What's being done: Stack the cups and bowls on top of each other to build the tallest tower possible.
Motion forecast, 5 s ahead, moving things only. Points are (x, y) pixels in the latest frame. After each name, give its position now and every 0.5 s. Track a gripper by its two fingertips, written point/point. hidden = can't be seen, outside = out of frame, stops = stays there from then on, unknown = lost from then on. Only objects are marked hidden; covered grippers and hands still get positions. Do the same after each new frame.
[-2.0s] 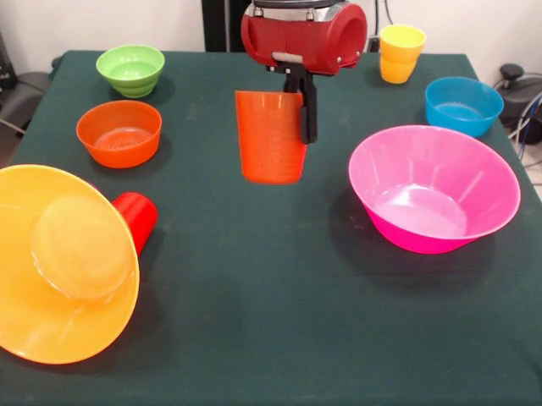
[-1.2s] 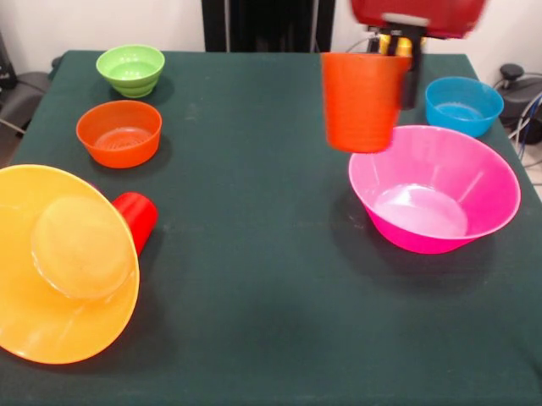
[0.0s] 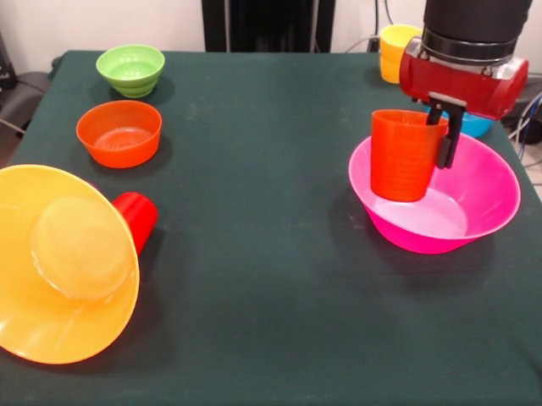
orange cup: (406, 154) (393, 155) (429, 193) (411, 189) (406, 193) stops
gripper: (437, 166)/(437, 166) (425, 167)/(417, 164) (446, 171)/(409, 156) (461, 166)/(424, 152) (455, 162)/(418, 148) (385, 144)/(350, 128) (239, 124)/(215, 107) (152, 168)/(132, 150) (163, 231)/(138, 215) (204, 229)/(176, 215) (203, 219)/(173, 206)

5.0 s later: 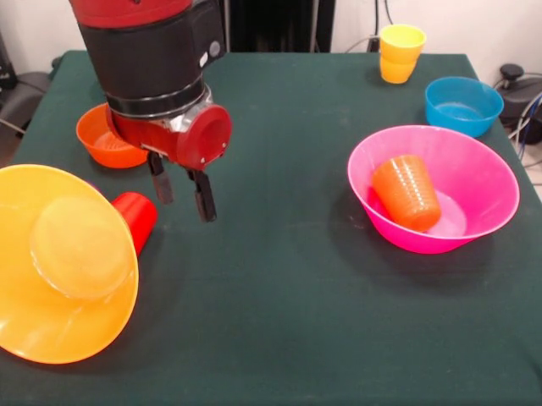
gripper: (203, 218)/(173, 204) (208, 199)/(172, 188) (211, 224)/(161, 223) (214, 257)/(164, 267) (200, 262)/(153, 273) (182, 249)/(135, 260) (180, 210)/(134, 222) (163, 199)/(119, 209) (142, 201)/(98, 210) (116, 205)/(73, 212) (132, 209)/(92, 215)

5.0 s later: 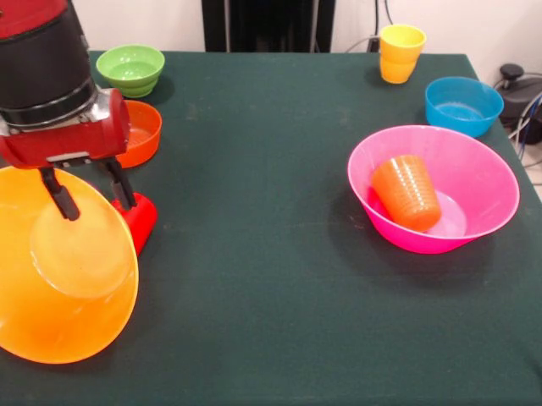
large yellow bowl: (49, 264) (61, 259) (66, 255) (70, 252) (73, 233) (67, 237) (66, 239) (108, 201) (165, 153) (241, 132) (307, 124)
red cup: (121, 229) (125, 217) (124, 211) (124, 209) (135, 196) (136, 193) (129, 184) hidden (111, 185) stops
purple cup: hidden hidden hidden hidden (53, 164) (49, 149) (30, 160) (7, 189) (0, 204) (1, 200) (9, 186)
gripper: (128, 208)/(87, 215) (165, 205)/(127, 212) (175, 202)/(139, 210) (182, 206)/(146, 214) (167, 224)/(160, 225) (147, 236)/(144, 237) (133, 222)/(133, 222) (182, 165)/(182, 165) (247, 109)/(247, 109) (325, 89)/(325, 89) (390, 95)/(390, 95)

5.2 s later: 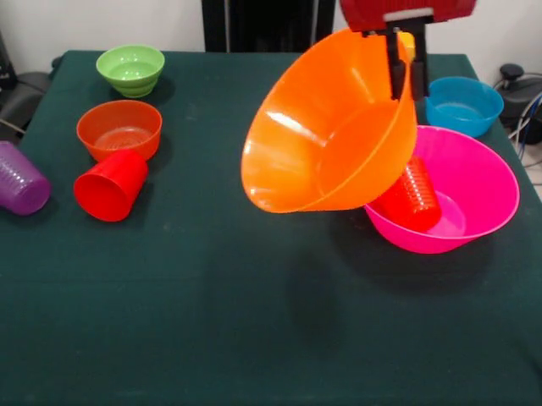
large yellow bowl: (330, 123) (381, 103) (403, 87) (426, 89) (422, 98) (393, 112) (385, 121) (391, 124) (392, 126) (390, 129) (400, 135)
purple cup: (15, 178) (19, 175) (10, 184) (3, 194) (4, 194) (6, 190) stops
gripper: (411, 98)/(411, 98) (466, 88)/(466, 88) (495, 71)/(495, 71) (516, 75)/(516, 75) (507, 87)/(507, 87) (469, 105)/(469, 105) (458, 117)/(458, 117) (467, 122)/(467, 122) (472, 128)/(472, 128) (466, 133)/(466, 133) (475, 131)/(475, 131)

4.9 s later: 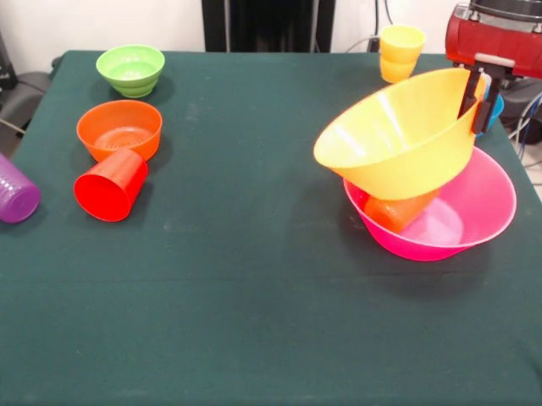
large yellow bowl: (401, 134) (399, 139) (400, 146) (406, 151) (406, 152) (440, 170) (446, 171) stops
gripper: (474, 131)/(474, 131) (473, 135)/(473, 135) (473, 145)/(467, 143) (485, 153)/(445, 141) (485, 152)/(445, 140) (516, 135)/(471, 124) outside/(523, 86) outside/(522, 54) (457, 45)/(403, 41) (298, 52)/(259, 45) (198, 68)/(167, 60)

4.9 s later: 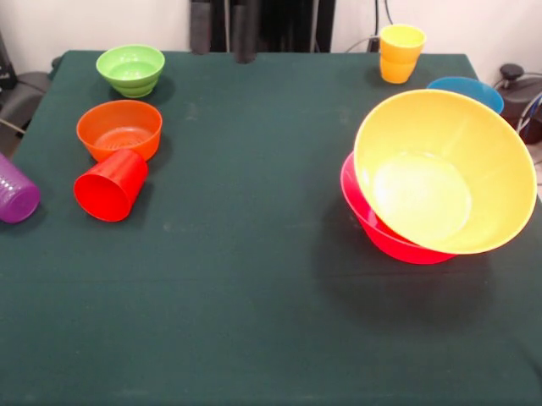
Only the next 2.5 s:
gripper: (224, 61)/(191, 54) (172, 90)/(141, 81) (225, 125)/(192, 114) (244, 149)/(211, 139) (212, 145)/(180, 135) (167, 121)/(135, 111)

